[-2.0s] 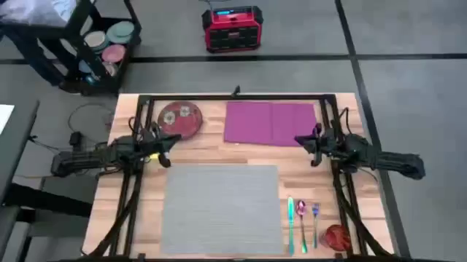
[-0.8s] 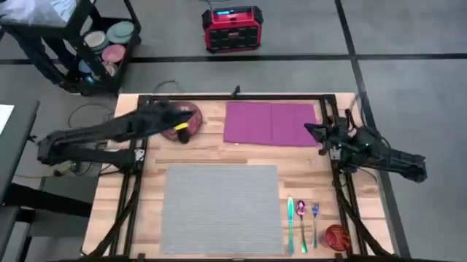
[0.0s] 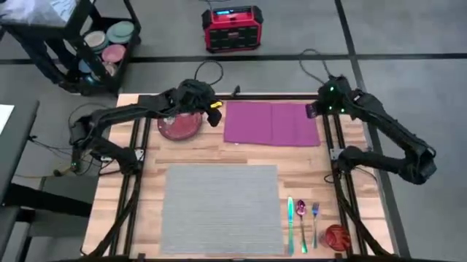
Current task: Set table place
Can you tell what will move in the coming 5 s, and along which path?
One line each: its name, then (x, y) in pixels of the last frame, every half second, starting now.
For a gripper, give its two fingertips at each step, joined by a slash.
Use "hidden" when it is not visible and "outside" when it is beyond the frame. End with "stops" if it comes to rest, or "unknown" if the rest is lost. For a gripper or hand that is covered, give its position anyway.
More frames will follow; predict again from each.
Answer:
left gripper: (212, 106)/(205, 113) (225, 108)/(216, 116) (224, 114)/(212, 122) (227, 106)/(214, 114) (228, 106)/(216, 114) (230, 107)/(219, 116) (230, 108)/(218, 117) (238, 97)/(226, 106) (255, 97)/(248, 103) (271, 102)/(268, 105) (270, 112)/(267, 115)
right gripper: (316, 106)/(319, 111) (321, 106)/(324, 112) (322, 107)/(325, 113) (322, 108)/(325, 114) (321, 109)/(324, 115) (321, 109)/(324, 115) (319, 110)/(322, 116) (316, 108)/(319, 114) (315, 99)/(319, 104) (317, 89)/(320, 93) (323, 95)/(325, 100)

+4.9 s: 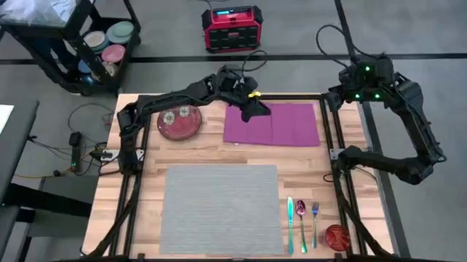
purple cloth napkin: (271, 124) (271, 124) (271, 124) (271, 124) (271, 124) (271, 124) (271, 124) (271, 124) (271, 124) (265, 124) (248, 122)
left gripper: (271, 111)/(268, 114) (269, 116)/(265, 119) (239, 109)/(228, 114) (222, 98)/(202, 103) (228, 103)/(207, 107) (230, 100)/(212, 103) (231, 104)/(209, 107) (232, 106)/(209, 108) (231, 103)/(207, 105) (223, 102)/(198, 103) (217, 97)/(188, 97)

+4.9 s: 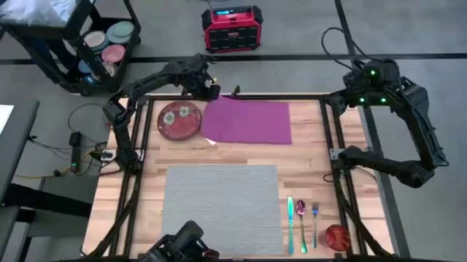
purple cloth napkin: (246, 122) (255, 122) (259, 122) (264, 122) (267, 122) stops
left gripper: (212, 98)/(184, 96) (235, 97)/(206, 101) (245, 97)/(220, 106) (260, 99)/(238, 112) (265, 99)/(247, 114) (265, 99)/(246, 114) (263, 100)/(245, 113) (258, 100)/(242, 110) (253, 100)/(239, 107) (250, 103)/(232, 106) (249, 110)/(227, 110)
right gripper: (324, 99)/(327, 103) (324, 99)/(327, 103) (324, 99)/(327, 103) (324, 100)/(327, 104) (325, 101)/(328, 105) (325, 102)/(328, 105) (326, 104)/(328, 107) (327, 109)/(329, 112) (328, 114)/(330, 117) (328, 118)/(331, 121) (328, 118)/(331, 121)

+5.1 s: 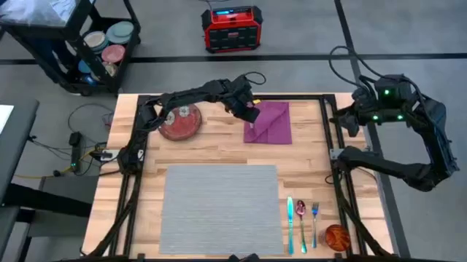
left gripper: (248, 111)/(227, 111) (247, 110)/(223, 110) (249, 113)/(225, 115) (250, 115)/(228, 120) (251, 116)/(229, 123) (252, 117)/(230, 123) (251, 118)/(230, 124) (251, 120)/(229, 126) (258, 126)/(235, 132) (260, 125)/(237, 131) (255, 122)/(232, 128)

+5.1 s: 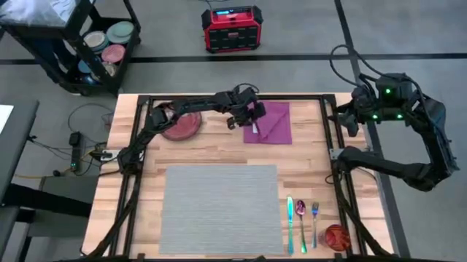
left gripper: (255, 122)/(231, 128) (259, 122)/(236, 127) (247, 114)/(223, 114) (245, 117)/(222, 113) (236, 113)/(217, 109) (223, 104)/(208, 102) (212, 95)/(201, 96) (209, 92)/(199, 93) (205, 87)/(196, 90) (203, 85)/(193, 87) (202, 85)/(192, 87)
right gripper: (327, 117)/(329, 120) (328, 119)/(330, 122) (329, 118)/(331, 121) (327, 111)/(330, 115) (310, 108)/(315, 111) (282, 107)/(290, 110) (260, 106)/(270, 108) (258, 105)/(269, 107) (256, 105)/(267, 106) (250, 107)/(260, 110) (248, 107)/(257, 110)

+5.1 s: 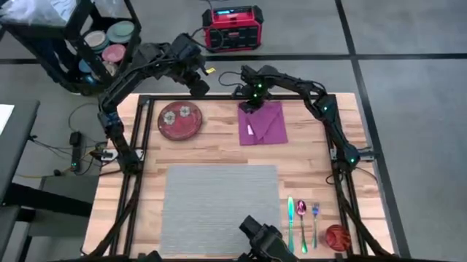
purple cloth napkin: (262, 123) (261, 125) (259, 126) (258, 127) (258, 127) (258, 127) (258, 127) (258, 127) (255, 130) (250, 132) (247, 134)
left gripper: (201, 85)/(192, 87) (196, 85)/(187, 87) (191, 84)/(181, 86) (186, 84)/(177, 86) (182, 84)/(172, 86) (180, 84)/(170, 86) (183, 84)/(173, 86) (184, 84)/(174, 86) (186, 84)/(176, 86) stops
right gripper: (247, 107)/(256, 110) (246, 106)/(254, 109) (244, 105)/(251, 108) (238, 110)/(244, 113) (233, 130)/(238, 133) (249, 138)/(255, 141) (252, 142)/(258, 143) (252, 141)/(258, 143) (245, 140)/(251, 142) (235, 140)/(241, 141) (229, 139)/(235, 140)

